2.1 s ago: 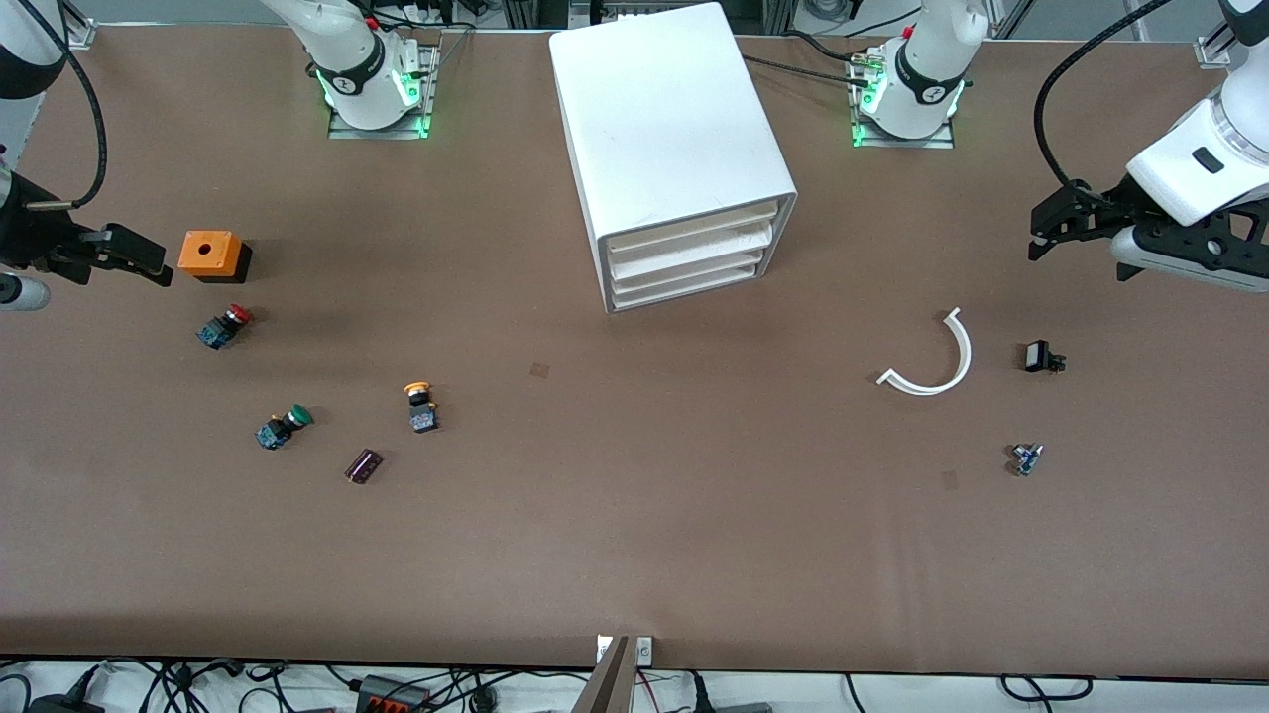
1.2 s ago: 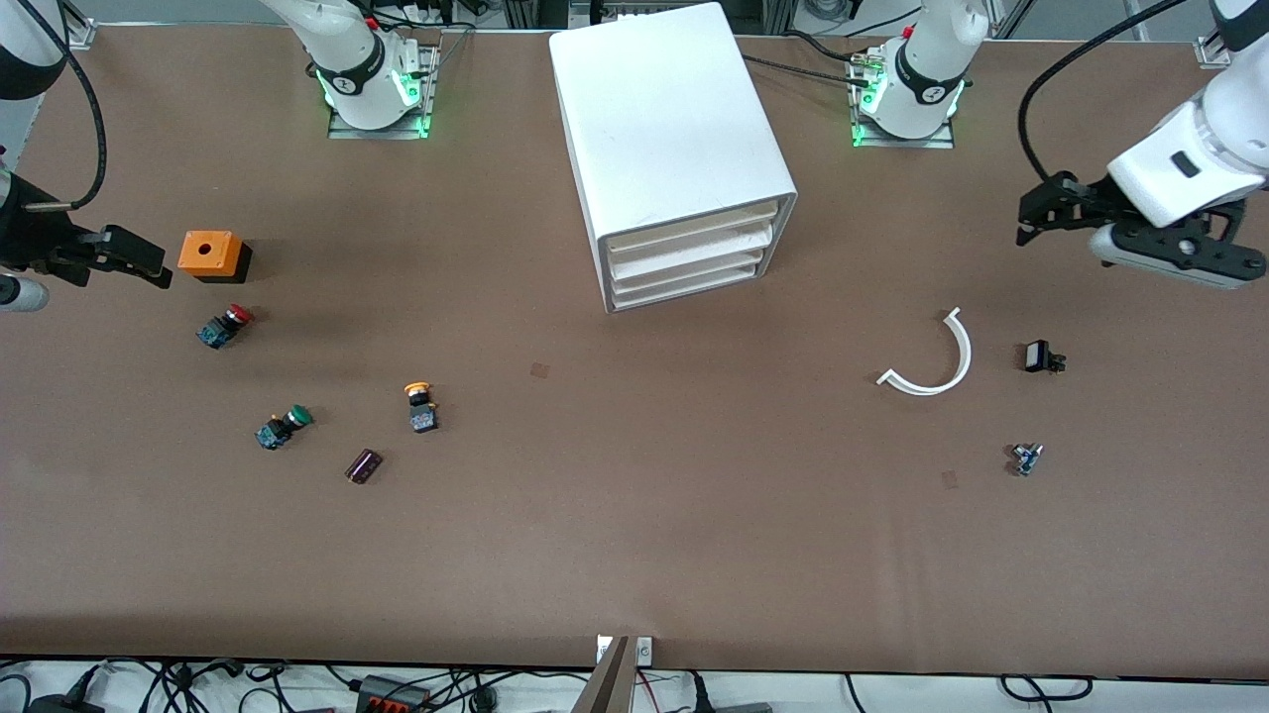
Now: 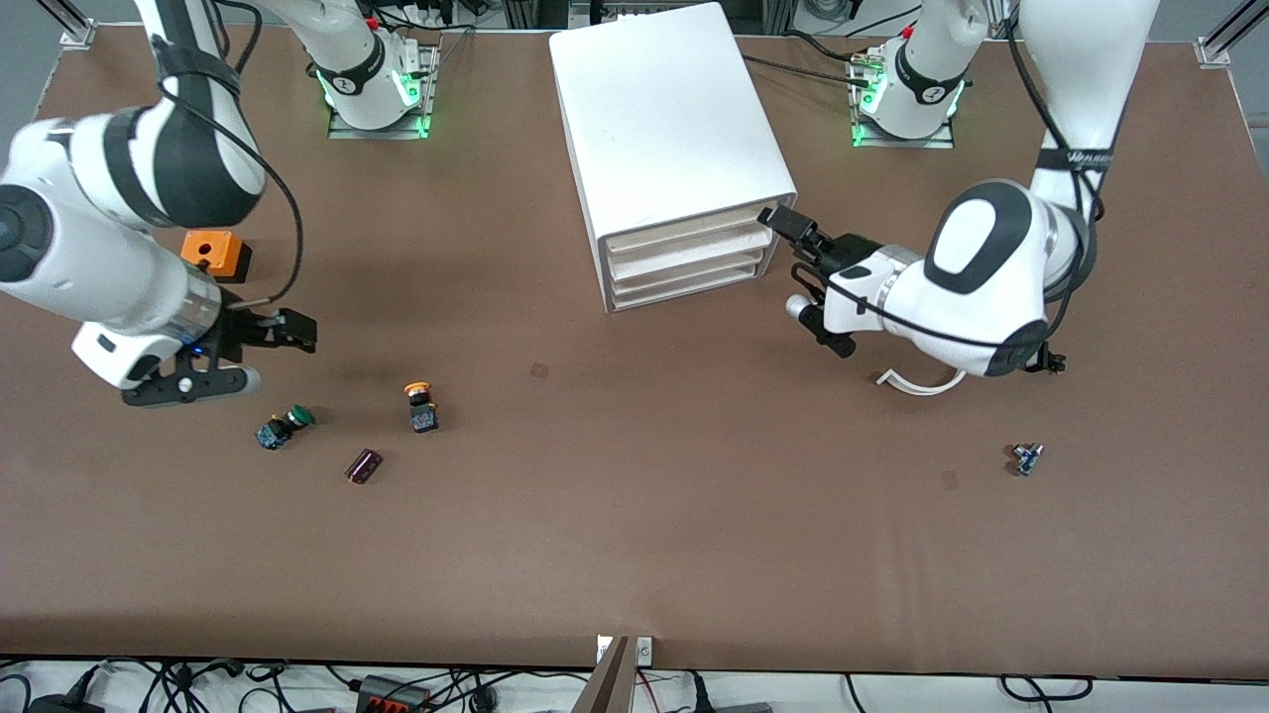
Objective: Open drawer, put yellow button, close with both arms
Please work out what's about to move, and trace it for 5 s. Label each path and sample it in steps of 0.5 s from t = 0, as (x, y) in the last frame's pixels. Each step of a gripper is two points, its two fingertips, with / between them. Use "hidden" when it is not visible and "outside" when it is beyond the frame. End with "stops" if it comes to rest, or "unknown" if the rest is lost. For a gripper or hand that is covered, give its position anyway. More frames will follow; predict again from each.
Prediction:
yellow push button: (420, 406) (420, 406) (420, 406) (420, 406) (420, 406) (420, 406) (418, 411) (416, 417) (453, 406) (523, 381) (569, 364)
white drawer: (682, 190) (682, 190) (682, 190) (682, 190) (682, 190) (688, 212) (695, 238) (703, 261) (706, 271) stops
robot's left gripper: (761, 216)/(794, 249) (750, 229)/(765, 265) (732, 215)/(743, 245) (728, 212)/(732, 231) (729, 216)/(729, 223) (731, 239)/(732, 246) (751, 288)/(751, 294) (758, 316)/(763, 340) (800, 305)/(832, 344) (884, 334)/(940, 369) (931, 379)/(997, 413)
robot's right gripper: (241, 356)/(308, 347) (312, 383)/(373, 370) (352, 401)/(409, 387) (374, 411)/(428, 398) (384, 413)/(435, 401) (396, 414)/(446, 401) (405, 414)/(437, 406) (405, 428)/(428, 422) (391, 418)/(418, 410) (458, 387)/(487, 373) (589, 366)/(618, 351)

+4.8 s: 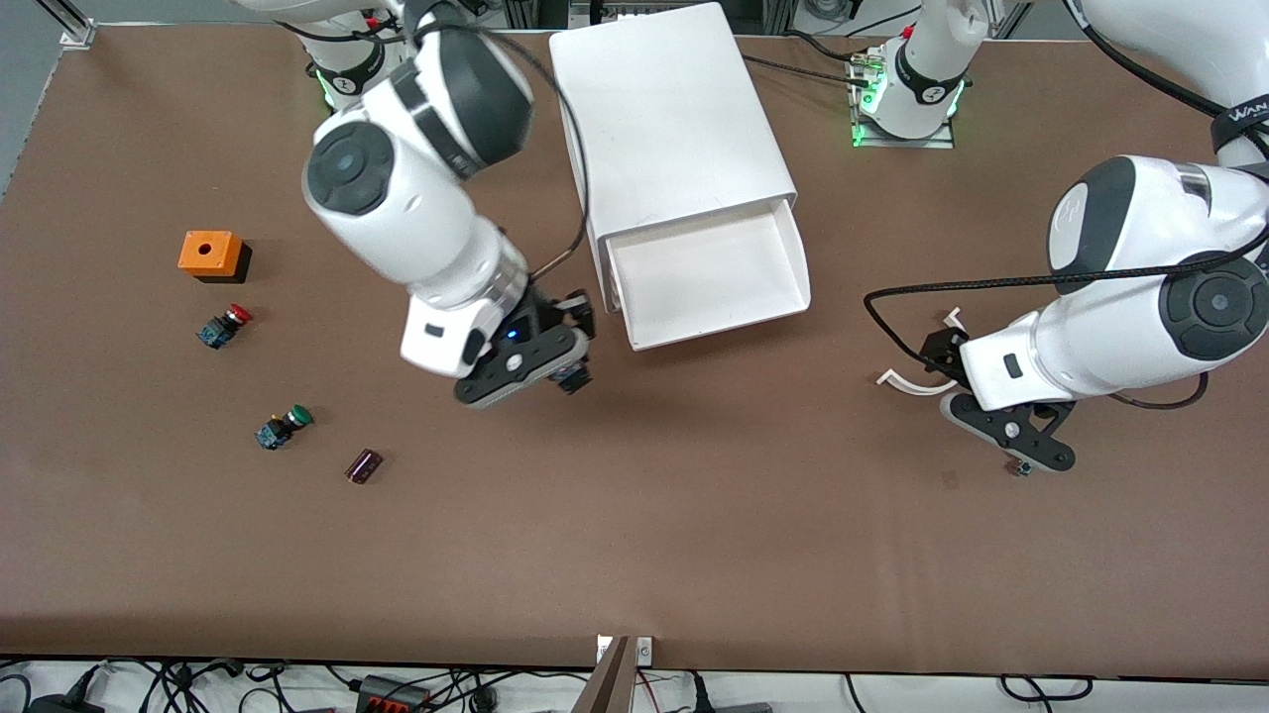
yellow push button: (569, 364) hidden hidden hidden hidden hidden hidden hidden (694, 291) stops
robot's left gripper: (931, 368)/(997, 402) (926, 385)/(992, 415) (924, 387)/(992, 414) (924, 387)/(992, 414) (924, 388)/(992, 413) (923, 389)/(993, 411) (924, 390)/(995, 412) (911, 392)/(982, 405) (840, 390)/(907, 386) (728, 370)/(790, 360) (707, 354)/(766, 343)
robot's right gripper: (554, 373)/(583, 358) (641, 336)/(670, 324) (680, 304)/(708, 296) (674, 294)/(701, 287) (687, 290)/(713, 282) (684, 293)/(711, 288) (670, 298)/(717, 290) (648, 315)/(716, 306) (428, 378)/(499, 380) (179, 412)/(252, 415) (91, 382)/(169, 388)

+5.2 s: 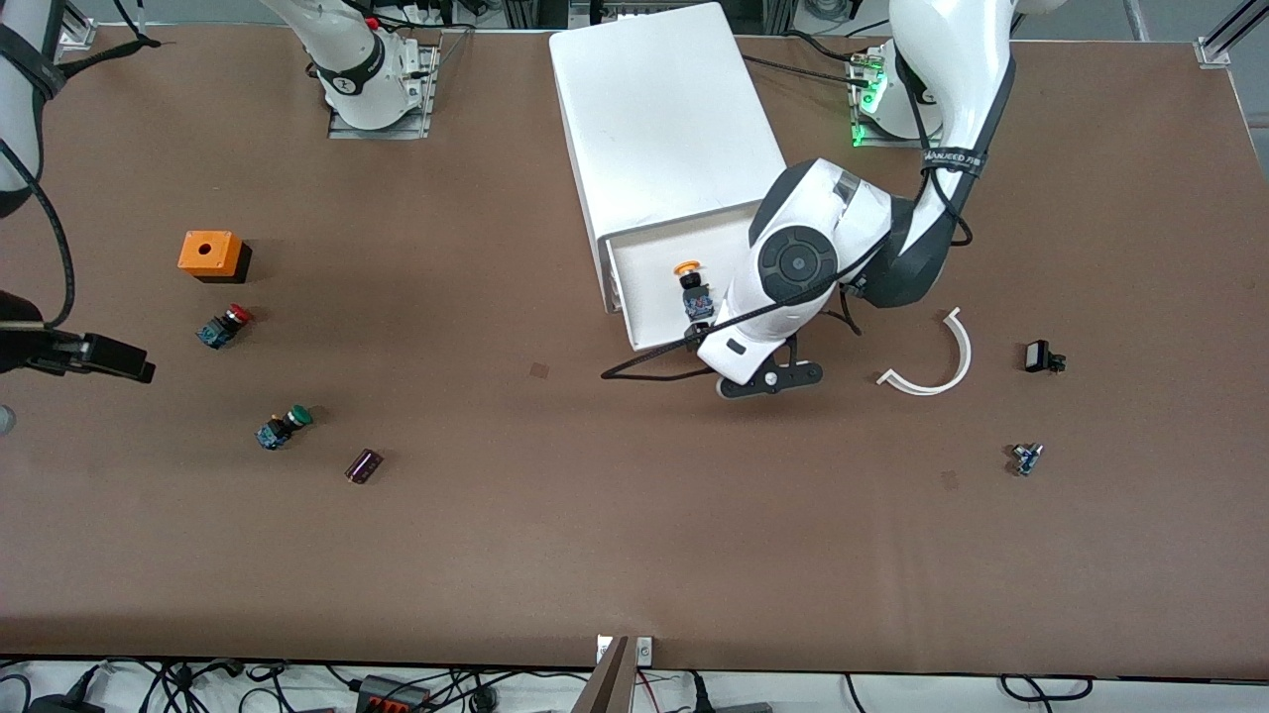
yellow push button: (694, 291) (684, 246) (672, 217) (670, 206) stops
white drawer: (706, 271) (694, 228) (685, 199) stops
robot's left gripper: (704, 345)/(763, 334) (692, 294)/(749, 284) (673, 272)/(730, 264) (670, 256)/(727, 249) (672, 254)/(729, 247) (745, 310)/(807, 298) (878, 319)/(953, 325) (1022, 297)/(1101, 311) (1038, 274)/(1118, 286) stops
robot's right gripper: (70, 367)/(149, 374) (48, 330)/(128, 335) (71, 303)/(147, 307) (89, 264)/(164, 267) stops

